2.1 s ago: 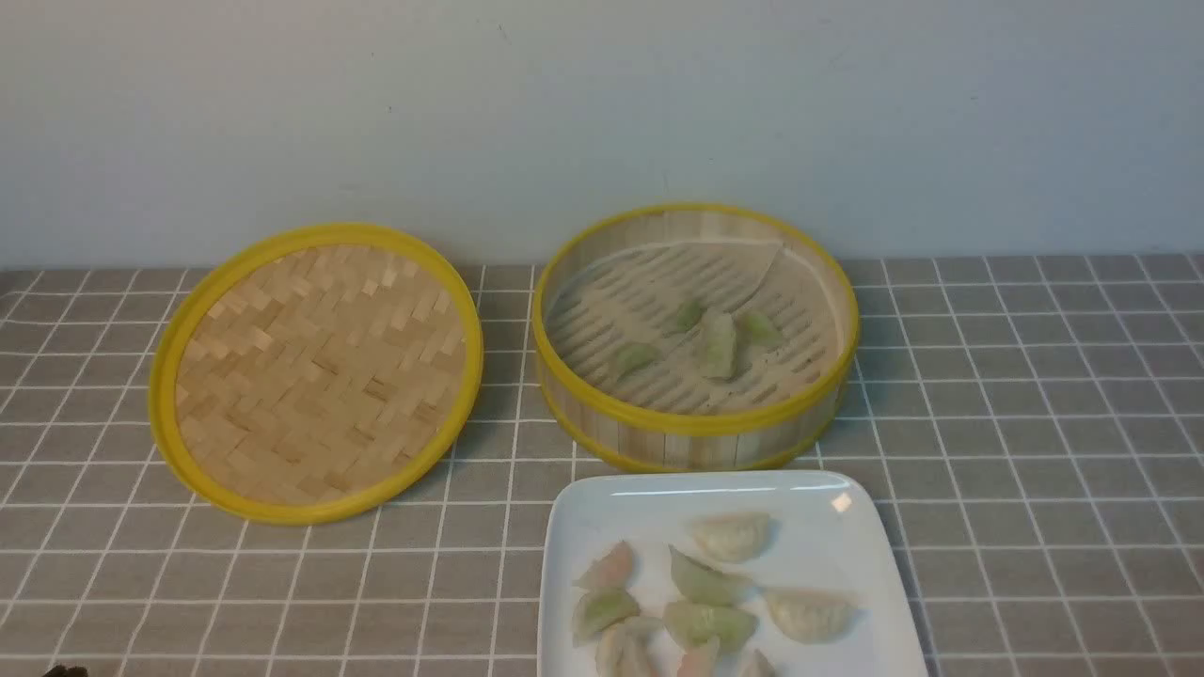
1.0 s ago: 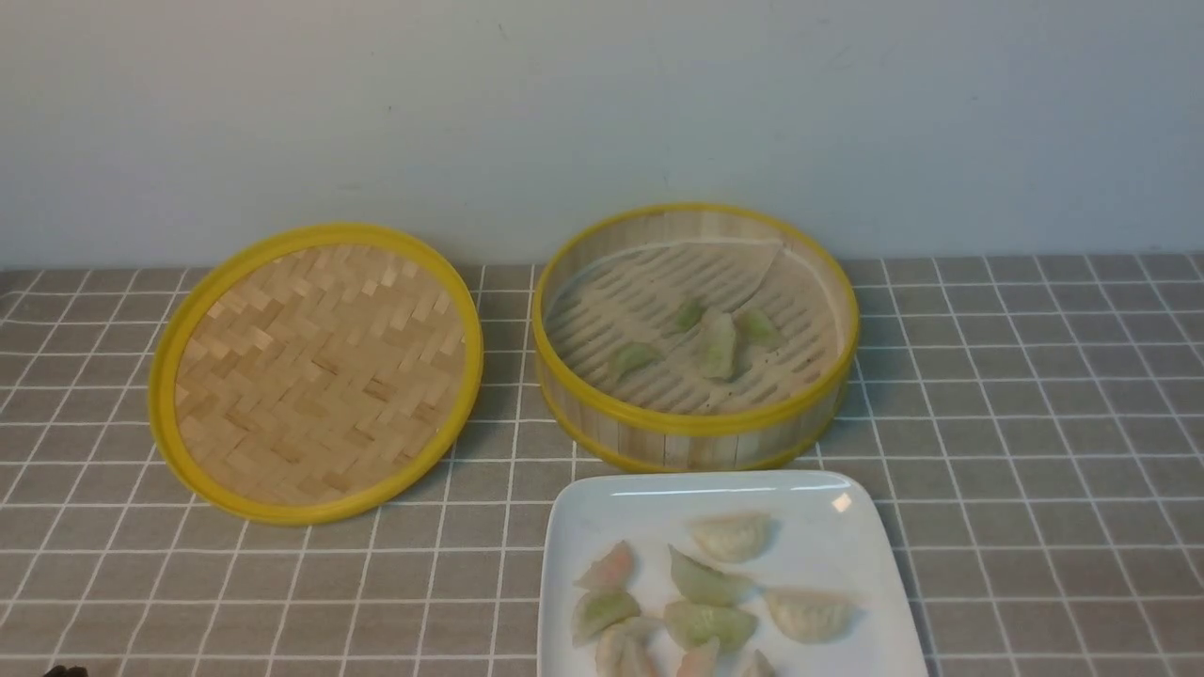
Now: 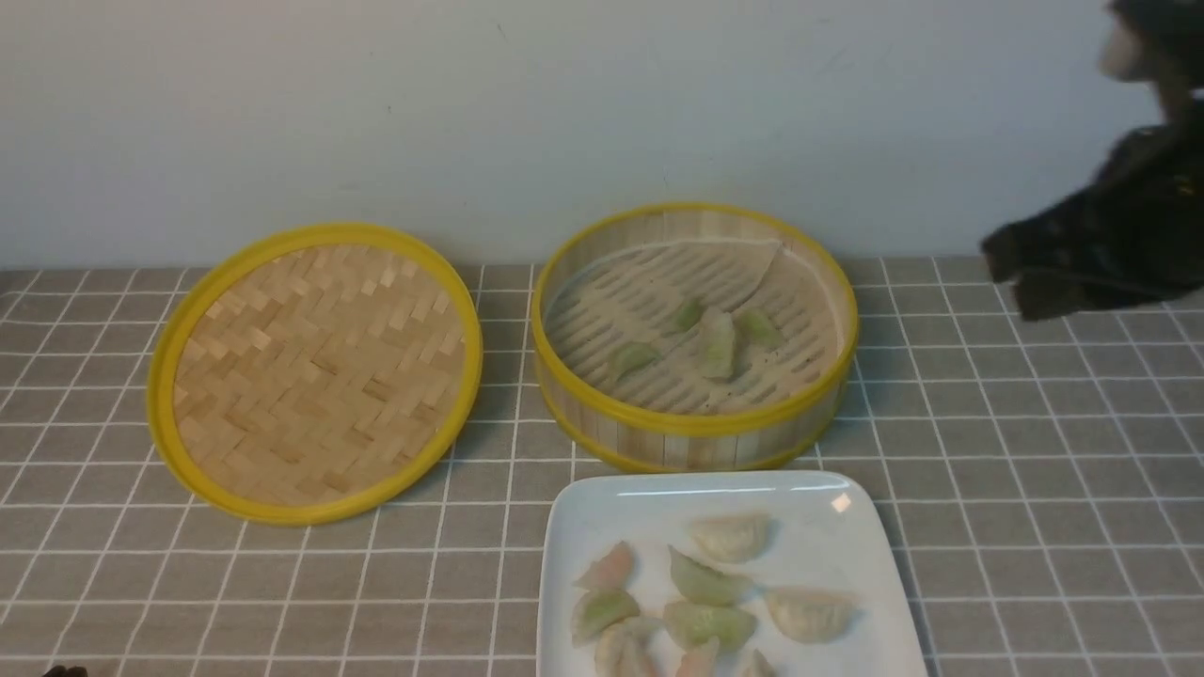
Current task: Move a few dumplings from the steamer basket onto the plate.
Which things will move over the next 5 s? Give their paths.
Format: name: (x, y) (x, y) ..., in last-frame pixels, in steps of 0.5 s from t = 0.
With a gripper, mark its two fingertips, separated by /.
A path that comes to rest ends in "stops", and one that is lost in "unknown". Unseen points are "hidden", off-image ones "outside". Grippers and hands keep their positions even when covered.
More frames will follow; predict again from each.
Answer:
green dumpling: (756, 329) (756, 329) (757, 330) (758, 330) (758, 331) hidden hidden hidden (773, 581) stops
robot's right gripper: (1028, 301)/(1028, 301) (776, 275)/(778, 275) (733, 336)/(781, 315) (750, 325)/(804, 299) (754, 318)/(810, 295) (759, 340)/(774, 334) (784, 277)/(798, 272) (807, 561)/(825, 554) (705, 363)/(777, 342) (671, 353)/(733, 330) (696, 374)/(727, 361)

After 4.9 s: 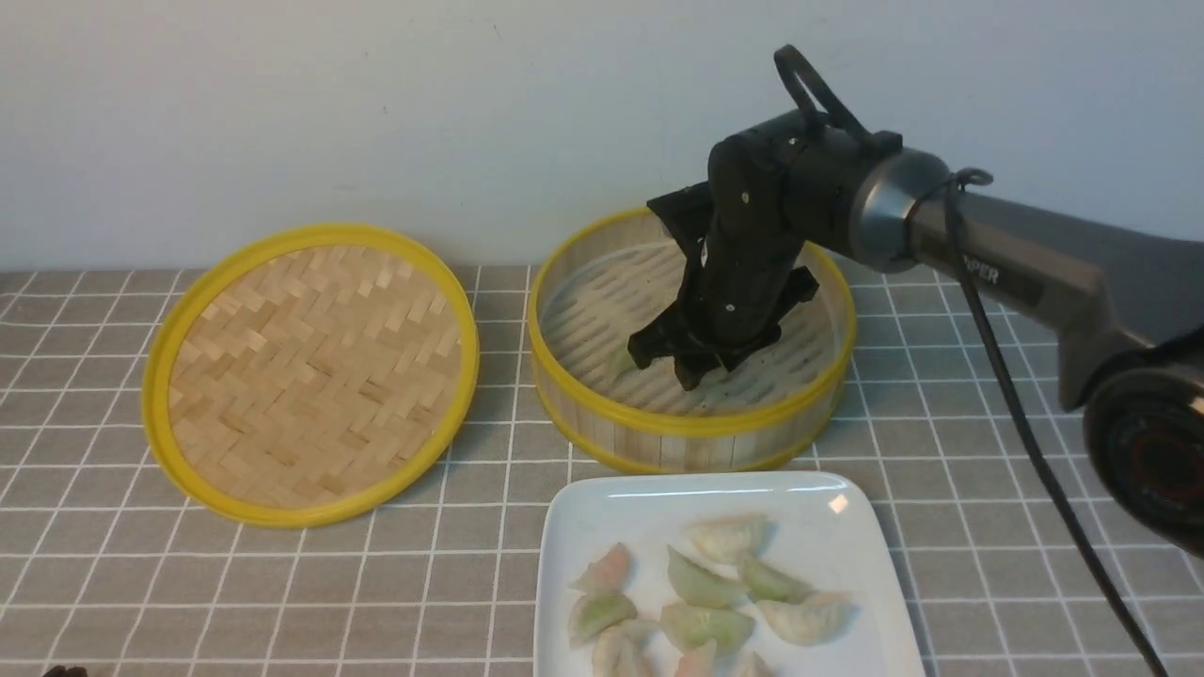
pale white dumpling: hidden hidden (715, 323) hidden hidden (745, 271) (815, 660) hidden hidden hidden hidden
robot's right gripper: (691, 375)/(720, 363) (737, 393)/(776, 382) (777, 569)/(845, 545) (695, 301)/(769, 276) (696, 331)/(740, 312) (725, 263)/(748, 256) (786, 643)/(811, 634) (782, 654)/(862, 620) (884, 249)/(885, 249) (1030, 271)/(1030, 271) outside

